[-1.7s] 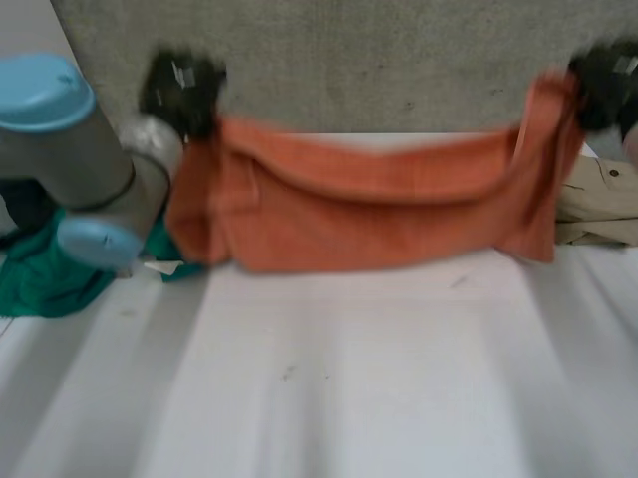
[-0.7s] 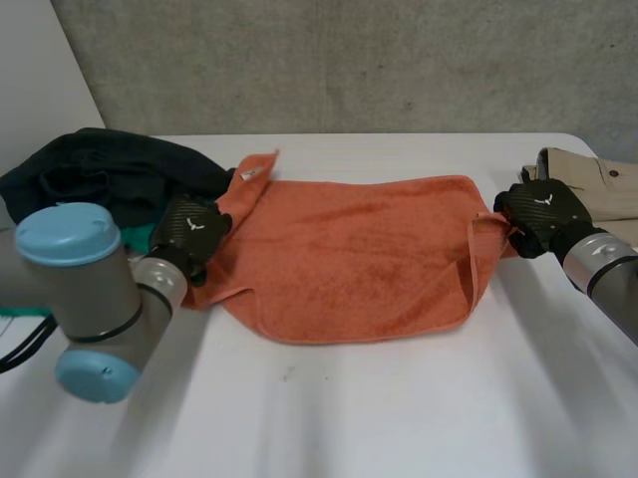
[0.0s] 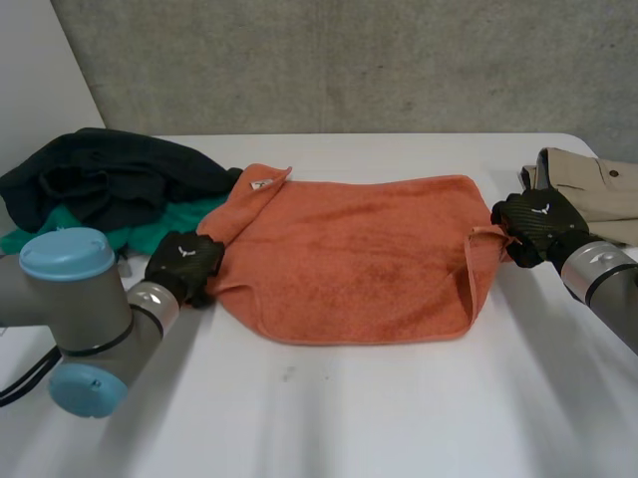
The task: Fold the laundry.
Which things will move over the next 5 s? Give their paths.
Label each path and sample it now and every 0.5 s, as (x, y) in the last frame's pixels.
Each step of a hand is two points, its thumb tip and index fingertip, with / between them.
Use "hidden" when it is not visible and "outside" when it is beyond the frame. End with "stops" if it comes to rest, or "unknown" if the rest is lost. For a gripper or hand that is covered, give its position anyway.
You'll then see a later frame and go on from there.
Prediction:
orange towel: (351, 255) (355, 247) (358, 239) (382, 249) (385, 88) (361, 161) (369, 219) (387, 254) (390, 269) (389, 269) (406, 272)
left robot hand: (207, 297)/(219, 263) (193, 274)/(204, 244) (178, 252)/(188, 225) (146, 234)/(160, 206) outside (205, 204)/(214, 177) (213, 214)/(222, 188) (222, 226)/(232, 202) (239, 206)/(252, 165) (231, 235)/(258, 156) (223, 251)/(253, 162)
right robot hand: (512, 251)/(496, 221) (531, 248)/(515, 219) (550, 245)/(533, 217) (602, 269)/(580, 244) outside (510, 211)/(494, 183) (518, 213)/(502, 186) (527, 216)/(512, 190) (527, 207)/(509, 161) (577, 286)/(547, 233) outside

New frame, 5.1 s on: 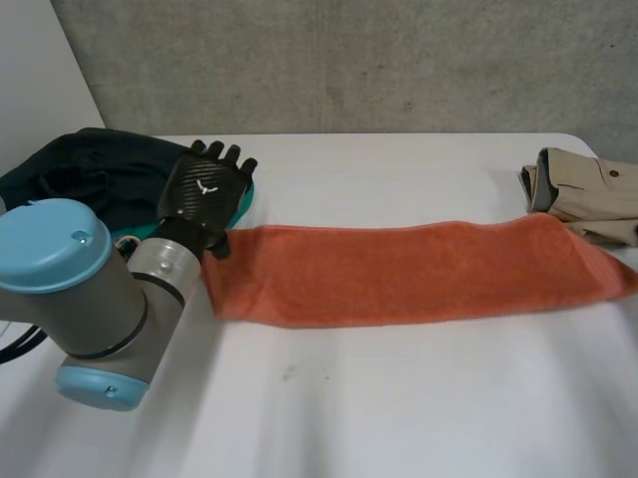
orange towel: (411, 273) (407, 273) (404, 273) (401, 273) (393, 276) (390, 282) (387, 288) (385, 294) (360, 301) (346, 306) (344, 309)
left robot hand: (222, 252)/(251, 163) (208, 266)/(232, 194) (194, 279)/(213, 224) (179, 293)/(193, 255) (176, 294)/(202, 213) (207, 282)/(235, 197) (237, 271)/(267, 181) (267, 260)/(300, 164) (283, 238)/(308, 134) (298, 274)/(314, 177) (314, 308)/(333, 220)
right robot hand: outside outside outside (606, 318)/(566, 256) (622, 287)/(600, 259) (582, 292)/(560, 262) (541, 297)/(519, 266) (500, 303)/(478, 269) (437, 278)/(414, 205) (398, 288)/(373, 201) (398, 324)/(364, 249)

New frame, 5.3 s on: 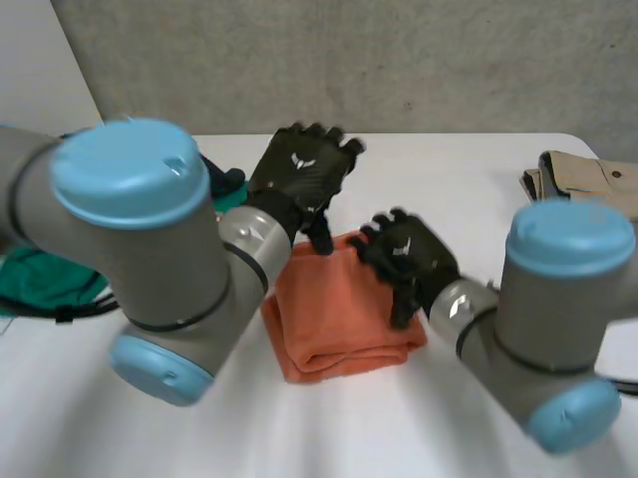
orange towel: (343, 309) (333, 298) (324, 287) (478, 98) (596, 177) stops
dark navy shorts: (114, 179) (114, 179) (114, 179) (114, 179) (114, 179) (114, 179) (116, 177) (156, 176) (270, 217) (266, 255) (284, 243)
left robot hand: (325, 248)/(358, 146) (342, 252)/(393, 154) (359, 257)/(428, 162) (343, 183)/(407, 63) (354, 206)/(418, 94) (321, 194)/(381, 76) (108, 128)/(124, 43) (163, 164)/(173, 134) (332, 161)/(357, 113) (272, 193)/(306, 137) (262, 212)/(279, 176)
right robot hand: (399, 323)/(353, 242) (382, 316)/(345, 254) (365, 309)/(338, 267) (518, 98)/(508, 68) (635, 209)/(632, 179) outside (496, 195)/(455, 111) (500, 279)/(456, 200) (514, 269)/(471, 185) (489, 292)/(446, 207) (450, 310)/(406, 223)

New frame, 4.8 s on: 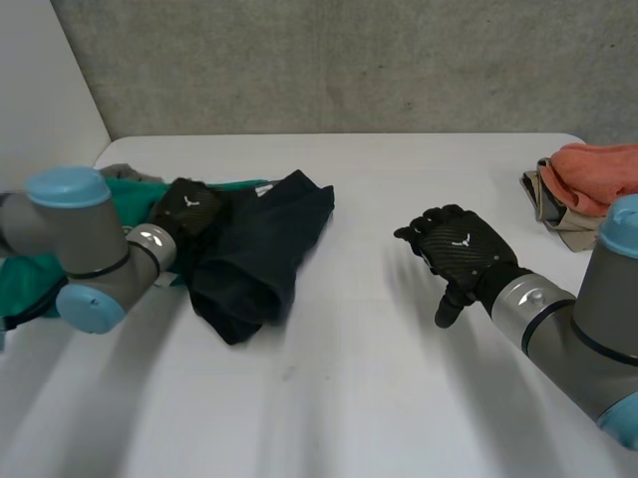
dark navy shorts: (254, 253) (329, 229) (401, 315) (396, 311) (375, 291) (298, 212) (340, 253) (354, 267) (353, 259) (369, 185) (361, 277)
left robot hand: (214, 244)/(229, 211) (334, 164)/(353, 124) (359, 237)/(411, 157) (295, 246)/(339, 174) (305, 192)/(323, 155) (275, 90)/(295, 51) (346, 168)/(392, 97) (253, 341)/(275, 284) (271, 331)/(284, 291) outside (247, 144)/(258, 117)
right robot hand: (443, 320)/(398, 234) (461, 296)/(419, 207) (513, 267)/(482, 179) (511, 307)/(473, 220) (462, 347)/(433, 273) (473, 311)/(423, 212) (530, 285)/(485, 193) (490, 327)/(439, 271) (454, 304)/(427, 277) outside (451, 122)/(431, 105)

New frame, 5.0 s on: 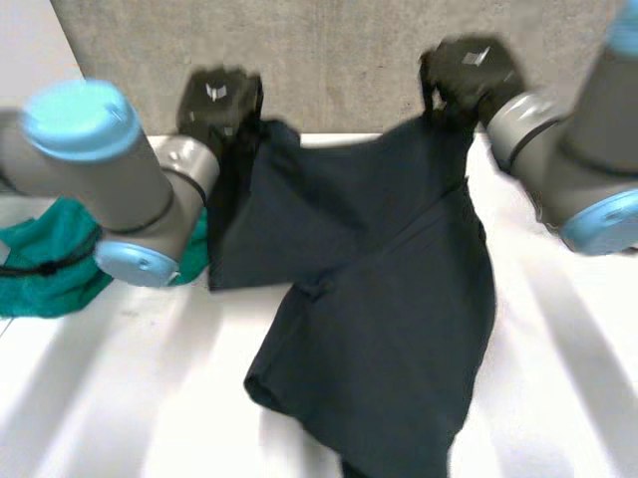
dark navy shorts: (361, 277) (363, 324) (349, 318) (335, 313) (324, 309) (322, 312) (319, 301) (355, 269) (363, 186) (360, 136) (367, 190)
left robot hand: (247, 144)/(258, 117) (236, 167)/(248, 92) (231, 207)/(244, 144) (226, 247)/(240, 195) (225, 297)/(240, 253) (244, 387)/(256, 332) (235, 383)/(251, 339) (244, 248)/(258, 203) (240, 147)/(253, 99) (232, 136)/(246, 84) (227, 229)/(247, 173)
right robot hand: (451, 122)/(431, 105) (454, 188)/(417, 98) (475, 236)/(435, 162) (497, 284)/(453, 226) (508, 329)/(462, 281) (476, 361)/(434, 304) (461, 331)/(434, 294) (478, 230)/(456, 201) (468, 142)/(447, 113) (455, 123)/(433, 89) (465, 191)/(443, 158)

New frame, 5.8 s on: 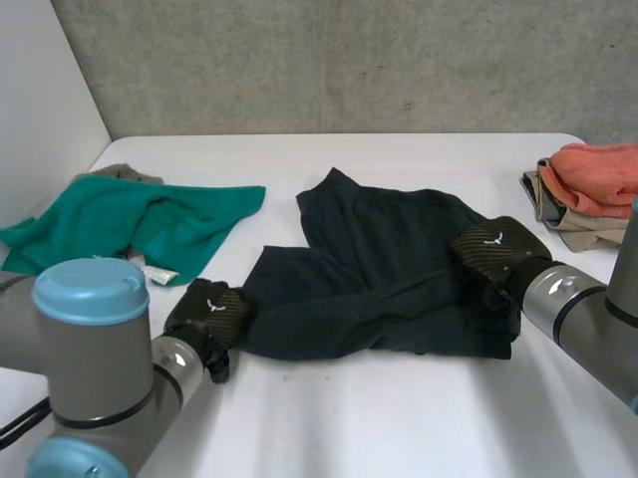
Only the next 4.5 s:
dark navy shorts: (379, 277) (363, 303) (348, 323) (335, 329) (330, 324) (333, 322) (335, 321) (335, 321) (341, 324) (347, 327)
left robot hand: (220, 376)/(249, 317) (205, 403)/(234, 348) (212, 369)/(240, 325) (240, 269)/(262, 240) (221, 283)/(234, 254) (218, 394)/(240, 346) (211, 419)/(242, 351) (221, 434)/(250, 372) (233, 403)/(258, 352) (237, 354)/(261, 304)
right robot hand: (482, 301)/(459, 269) (489, 336)/(457, 303) (491, 360)/(455, 325) (488, 366)/(450, 328) (488, 361)/(449, 322) (488, 349)/(452, 311) (490, 344)/(454, 307) (490, 347)/(454, 309) (491, 345)/(454, 306) (492, 341)/(455, 301)

